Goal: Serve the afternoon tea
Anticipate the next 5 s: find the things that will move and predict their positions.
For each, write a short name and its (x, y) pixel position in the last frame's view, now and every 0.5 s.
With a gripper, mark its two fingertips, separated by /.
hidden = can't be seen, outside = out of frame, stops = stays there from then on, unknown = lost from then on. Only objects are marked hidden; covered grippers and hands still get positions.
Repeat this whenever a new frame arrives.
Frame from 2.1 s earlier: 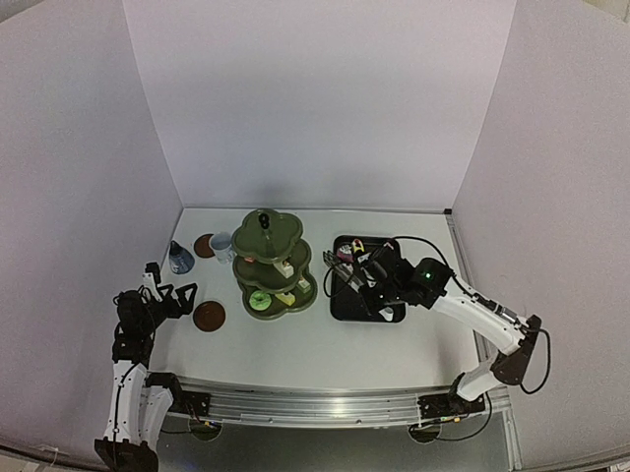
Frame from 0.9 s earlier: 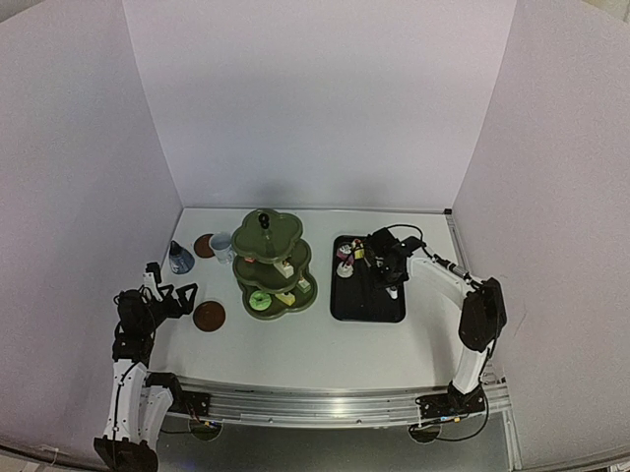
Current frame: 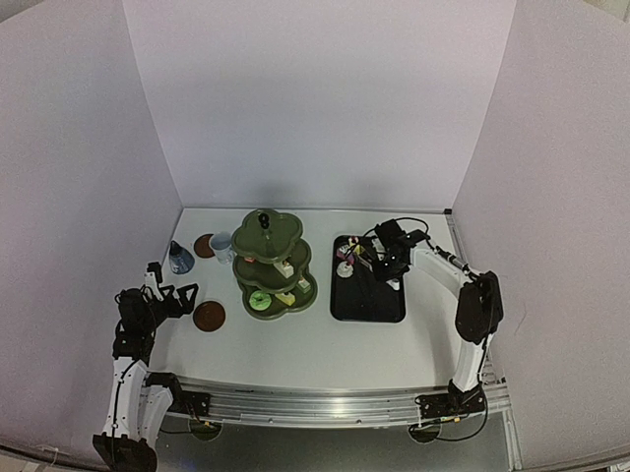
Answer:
metal tongs: (375, 266) (374, 265) (371, 263) (373, 264) (377, 258) (354, 236) (305, 240) (268, 300) (285, 305) (301, 290) (299, 288)
yellow cake slice with cherry: (355, 245) (354, 243) (350, 240) (352, 239) (355, 229) (324, 195) (258, 194) (211, 274) (235, 282) (257, 265) (257, 265)
left gripper: (197, 285)/(173, 286) (198, 285)/(174, 286) (198, 285)/(174, 286) (198, 285)/(174, 286) (198, 285)/(174, 286) (198, 285)/(174, 286) (197, 285)/(173, 286) (196, 284)/(172, 285) (199, 288)/(175, 286) (204, 296)/(181, 287) (205, 297)/(181, 287)
right gripper: (369, 267)/(378, 261) (368, 266)/(377, 259) (366, 264)/(375, 257) (368, 264)/(376, 258) (373, 258)/(380, 252) (354, 244)/(363, 237) (311, 257)/(320, 246) (277, 309)/(280, 298) (287, 311)/(292, 301) (299, 295)/(305, 285) (297, 293)/(303, 283)

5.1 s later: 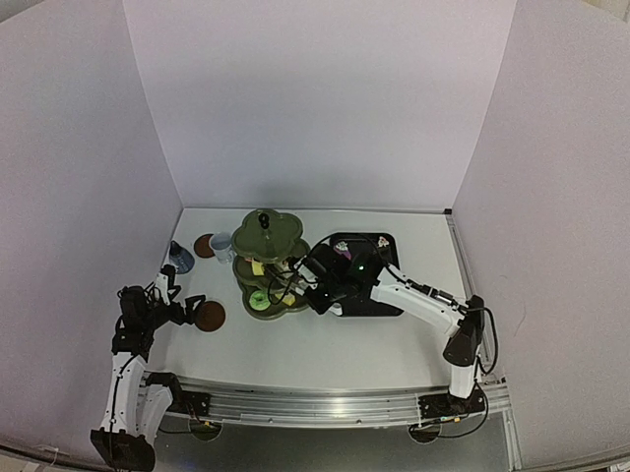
metal tongs: (298, 288) (299, 286) (302, 287) (314, 291) (336, 289) (359, 274) (381, 261) (379, 262) (378, 265) (378, 267) (379, 270)
right gripper: (296, 293)/(302, 283) (296, 292)/(304, 281) (299, 293)/(307, 283) (312, 298)/(320, 287) (334, 295)/(343, 286) (355, 278)/(366, 273) (375, 263)/(387, 262) (373, 263)/(385, 263) (372, 265)/(384, 266) (372, 267)/(384, 268) (373, 270)/(385, 270)

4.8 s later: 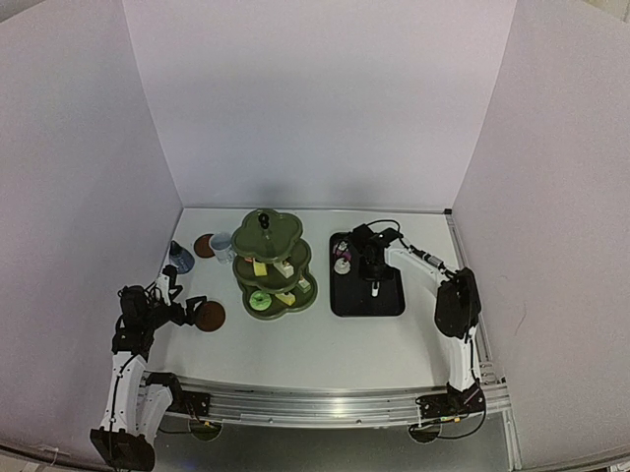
metal tongs: (378, 269) (381, 270) (384, 264) (369, 234) (317, 233) (313, 237) (312, 238) (319, 237) (354, 227) (374, 264) (367, 287)
chocolate cake slice: hidden hidden hidden (352, 200) (277, 203) (273, 213) (271, 217) stops
right gripper: (372, 269)/(384, 270) (376, 270)/(386, 270) (379, 265)/(389, 264) (369, 242)/(378, 237) (325, 243)/(332, 235) (321, 245)/(326, 236) (319, 245)/(325, 236) (322, 245)/(331, 234) (355, 238)/(365, 230) (371, 270)/(381, 264) (361, 290)/(371, 282)

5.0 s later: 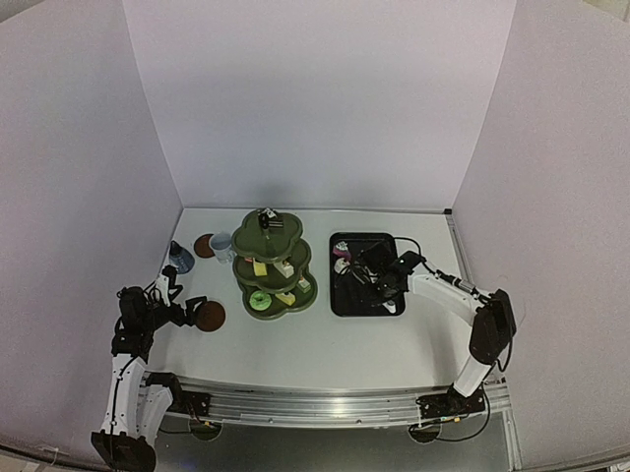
metal tongs: (367, 287) (363, 289) (360, 280) (358, 279) (359, 278) (364, 274) (354, 238) (293, 254) (279, 267) (280, 263) (283, 263)
round white cake: (342, 265) (342, 265) (341, 260) (340, 256) (341, 256) (342, 247) (321, 197) (238, 215) (233, 241) (239, 236) (246, 237)
right gripper: (361, 290)/(371, 282) (358, 293)/(368, 285) (355, 284)/(365, 276) (353, 282)/(362, 275) (354, 281)/(362, 275) (360, 277)/(368, 271) (356, 249)/(364, 242) (298, 264)/(305, 255) (278, 273)/(284, 263) (278, 268)/(284, 259) (281, 268)/(287, 259)

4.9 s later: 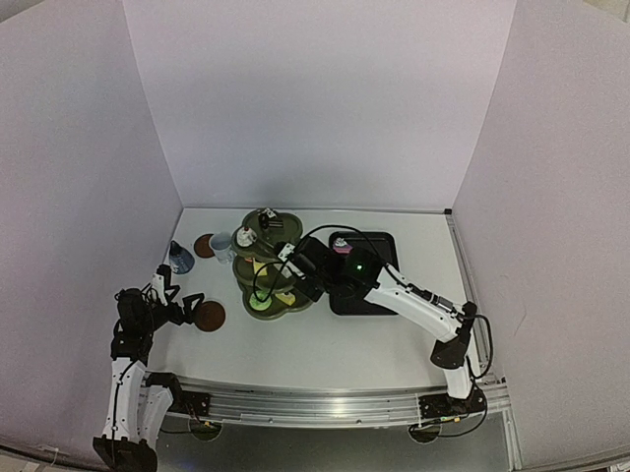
metal tongs: (282, 263) (285, 263) (288, 261) (311, 256) (349, 248) (388, 241) (387, 261) (381, 267) (380, 265) (379, 264) (376, 260)
right gripper: (281, 268)/(286, 259) (283, 268)/(289, 259) (285, 268)/(292, 256) (308, 263)/(317, 252) (347, 255)/(356, 246) (385, 248)/(395, 241) (383, 265)/(392, 257) (379, 271)/(386, 262) (378, 269)/(385, 260) (377, 268)/(383, 259) (374, 265)/(379, 257)

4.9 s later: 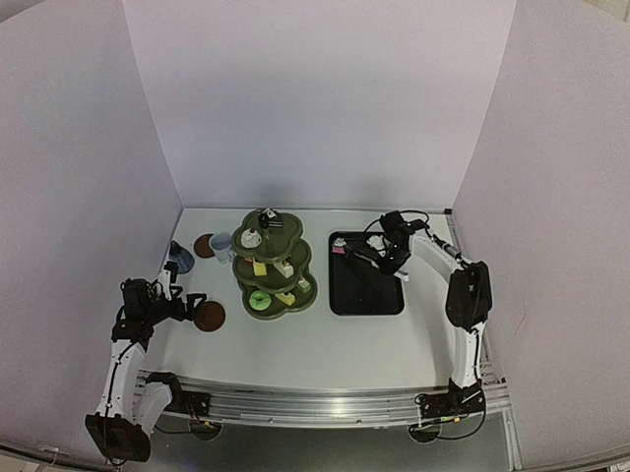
metal tongs: (376, 262) (375, 248) (373, 235) (349, 246) (333, 251) (326, 247) (322, 244) (321, 243) (333, 236) (363, 235) (368, 284)
pink cake slice: (341, 247) (336, 226) (331, 206) (292, 221) (276, 238) stops
right gripper: (374, 266)/(379, 259) (376, 255)/(381, 247) (378, 244)/(383, 236) (357, 255)/(362, 246) (340, 258)/(344, 249) (332, 252)/(335, 243) (327, 249)/(330, 240) (326, 249)/(329, 238) (339, 245)/(343, 233) (368, 246)/(376, 236) (364, 289)/(375, 282)

